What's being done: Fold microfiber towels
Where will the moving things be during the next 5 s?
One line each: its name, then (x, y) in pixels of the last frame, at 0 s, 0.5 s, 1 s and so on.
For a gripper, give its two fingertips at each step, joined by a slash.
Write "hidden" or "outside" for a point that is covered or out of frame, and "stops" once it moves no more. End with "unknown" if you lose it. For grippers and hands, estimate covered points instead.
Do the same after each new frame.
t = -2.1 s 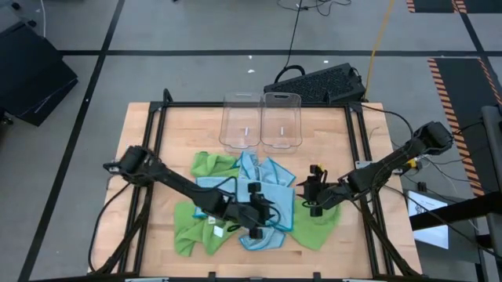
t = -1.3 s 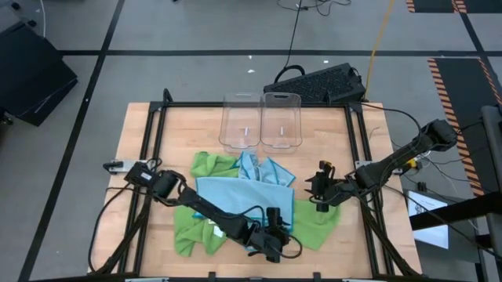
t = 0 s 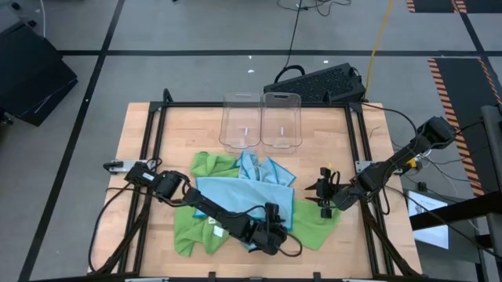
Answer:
robot's left gripper: (285, 221)/(284, 229) (286, 228)/(286, 228) (286, 230)/(286, 230) (286, 227)/(286, 228) (286, 226)/(286, 230) (287, 227)/(287, 227) (287, 223)/(287, 223) (286, 221)/(287, 221) (287, 218)/(287, 218) (287, 217)/(287, 217) (288, 213)/(291, 224)
robot's right gripper: (305, 197)/(305, 190) (305, 197)/(305, 190) (304, 211)/(303, 204) (303, 227)/(302, 226) (301, 227)/(301, 227) (303, 229)/(303, 229) (300, 225)/(299, 220) (294, 227)/(292, 214) (291, 222)/(290, 216) (289, 219)/(289, 217) (288, 215)/(288, 215)

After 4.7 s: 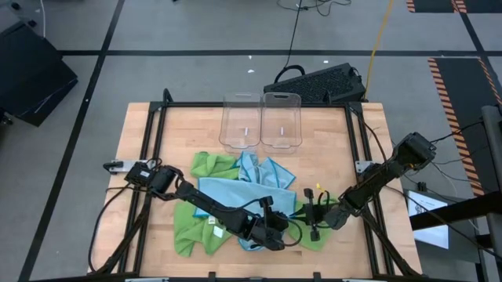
light blue microfiber towel: (246, 201) (246, 201) (246, 201) (246, 201) (246, 201) (246, 201) (246, 201) (246, 199) (255, 190) (280, 163) (283, 168)
robot's left gripper: (287, 217)/(287, 218) (287, 209)/(291, 223) (286, 214)/(287, 216) (285, 214)/(285, 214) (286, 208)/(286, 208) (286, 207)/(286, 207) (286, 207)/(286, 207) (284, 204)/(285, 204) (290, 179)/(290, 179) (294, 143)/(294, 143) (291, 112)/(291, 112)
robot's right gripper: (289, 217)/(289, 216) (288, 216)/(288, 216) (288, 217)/(288, 217) (297, 211)/(296, 201) (300, 202)/(297, 193) (298, 203)/(296, 194) (292, 201)/(290, 194) (291, 199)/(291, 198) (299, 177)/(299, 177) (318, 147)/(318, 147) (330, 129)/(330, 129)

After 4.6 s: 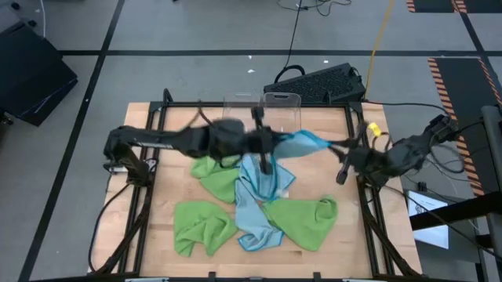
light blue microfiber towel: (285, 158) (283, 170) (281, 182) (278, 193) (276, 206) (273, 218) (272, 215) (271, 213) stops
robot's left gripper: (292, 133)/(292, 133) (291, 115)/(291, 115) (281, 152)/(281, 152) (276, 202)/(276, 202) (275, 250)/(275, 251) (268, 248)/(268, 248) (262, 218)/(262, 218) (263, 203)/(263, 204) (261, 197)/(262, 198) (258, 191)/(262, 199) (258, 212)/(260, 221)
robot's right gripper: (322, 140)/(322, 140) (329, 132)/(329, 132) (318, 161)/(318, 161) (312, 206)/(312, 206) (315, 247)/(315, 247) (305, 238)/(305, 237) (294, 215)/(294, 215) (294, 201)/(294, 201) (293, 195)/(293, 195) (291, 193)/(293, 186) (298, 219)/(298, 209)

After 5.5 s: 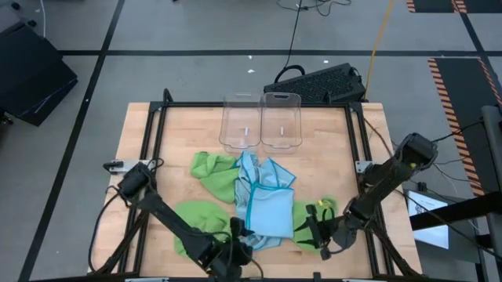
robot's left gripper: (254, 232)/(253, 247) (254, 223)/(253, 233) (252, 226)/(252, 228) (251, 228)/(251, 229) (252, 225)/(251, 231) (251, 229)/(251, 229) (253, 224)/(253, 225) (252, 217)/(252, 218) (252, 215)/(252, 215) (254, 226)/(254, 227) (260, 203)/(260, 203)
robot's right gripper: (296, 243)/(294, 233) (293, 245)/(291, 235) (294, 243)/(292, 233) (297, 247)/(294, 233) (296, 247)/(293, 233) (296, 247)/(293, 232) (289, 244)/(287, 230) (286, 235)/(287, 225) (286, 232)/(286, 228) (288, 233)/(288, 232) (289, 215)/(289, 215)

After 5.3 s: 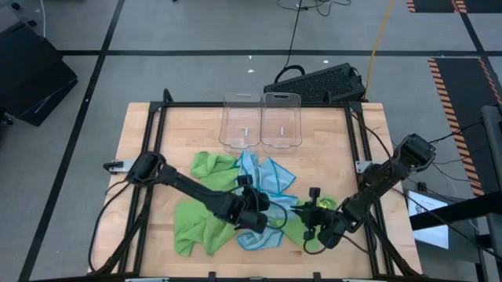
robot's left gripper: (262, 191)/(262, 191) (262, 187)/(263, 189) (262, 180)/(265, 188) (271, 200)/(272, 209) (268, 213)/(267, 224) (271, 210)/(269, 222) (266, 202)/(264, 213) (266, 195)/(265, 207) (265, 200)/(263, 211) (262, 202)/(262, 204) (264, 199)/(264, 200)
robot's right gripper: (291, 208)/(291, 207) (290, 201)/(290, 200) (291, 201)/(292, 196) (303, 204)/(304, 195) (302, 212)/(301, 203) (298, 217)/(298, 207) (299, 214)/(299, 205) (298, 218)/(298, 208) (298, 218)/(298, 209) (298, 220)/(297, 211) (288, 218)/(288, 208)

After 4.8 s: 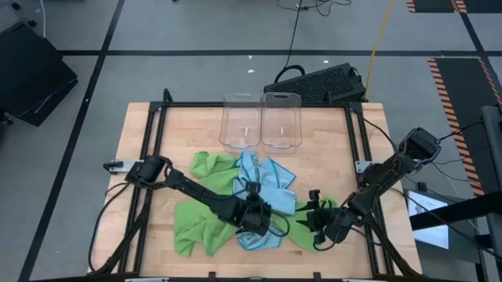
light blue microfiber towel: (276, 200) (278, 201) (278, 200) (277, 199) (275, 194) (275, 185) (280, 167) (284, 149) (281, 140) (283, 136) (284, 134)
robot's left gripper: (263, 199)/(263, 200) (265, 199)/(265, 200) (265, 198)/(265, 199) (265, 199)/(265, 200) (265, 195)/(265, 199) (248, 181)/(252, 197) (237, 178)/(244, 190) (240, 151)/(247, 165) (258, 132)/(265, 156) (265, 128)/(273, 153) (272, 121)/(279, 142)
robot's right gripper: (296, 220)/(295, 211) (279, 214)/(280, 200) (269, 208)/(273, 195) (270, 204)/(272, 195) (271, 199)/(271, 197) (277, 186)/(277, 185) (285, 161)/(285, 160) (285, 146)/(285, 145) (282, 138)/(282, 136) (283, 133)/(283, 131) (283, 132)/(283, 130)

